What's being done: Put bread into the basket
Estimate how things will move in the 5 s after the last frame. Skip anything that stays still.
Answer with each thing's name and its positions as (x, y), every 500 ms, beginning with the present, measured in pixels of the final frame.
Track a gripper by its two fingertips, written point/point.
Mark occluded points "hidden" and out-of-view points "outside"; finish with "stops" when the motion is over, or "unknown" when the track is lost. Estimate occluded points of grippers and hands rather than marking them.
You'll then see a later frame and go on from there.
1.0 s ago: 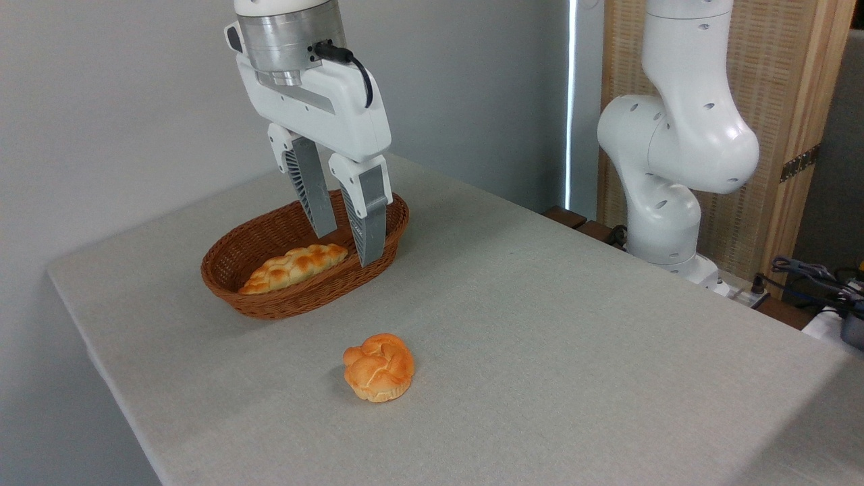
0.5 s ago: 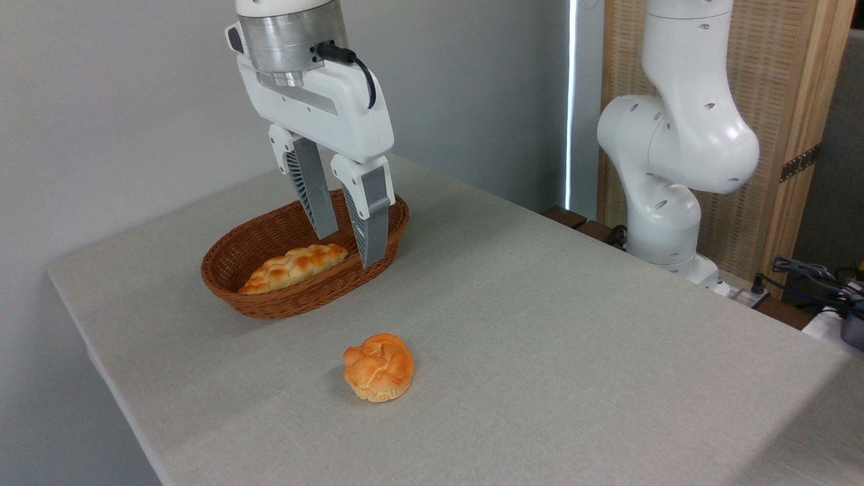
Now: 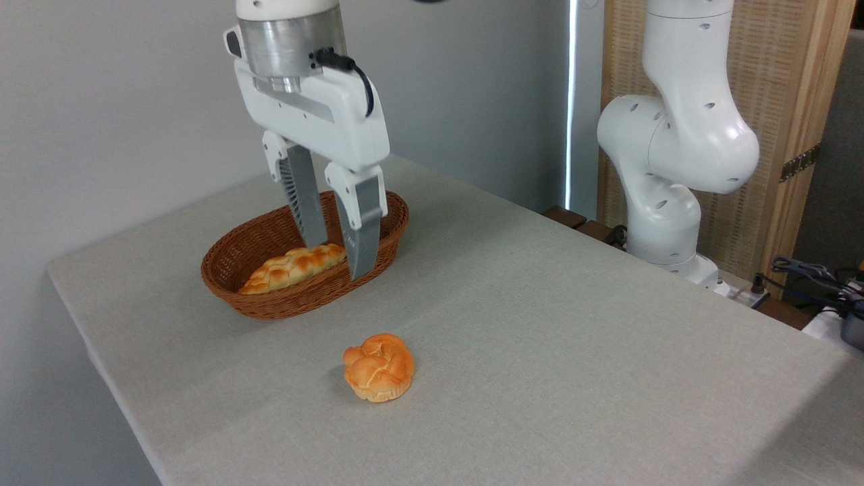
round knotted bread roll: (379, 367) (379, 367) (379, 367) (379, 367) (379, 367) (378, 367) (377, 367) (377, 368) (377, 369) (373, 355) (346, 284)
gripper: (316, 246)/(359, 277) (338, 294)/(383, 328) (364, 323)/(408, 357) (362, 338)/(401, 373) (360, 343)/(399, 378) (360, 349)/(399, 384) (360, 355)/(398, 390) (361, 356)/(396, 388) (364, 357)/(394, 386) (360, 342)/(389, 369) (333, 267)/(362, 295)

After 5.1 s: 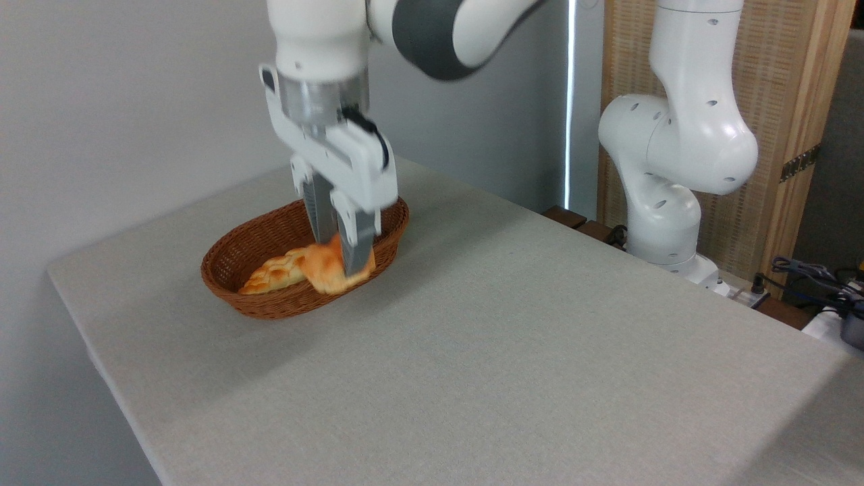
round knotted bread roll: (337, 263) (340, 192) (365, 203) (365, 218) (365, 234) stops
gripper: (325, 246)/(354, 274) (329, 177)/(352, 200) (355, 193)/(374, 213) (350, 193)/(369, 216) (344, 193)/(364, 219) (331, 200)/(359, 226) (316, 208)/(354, 233) (302, 218)/(346, 241) (301, 223)/(345, 246) (308, 229)/(353, 254) (317, 235)/(365, 259)

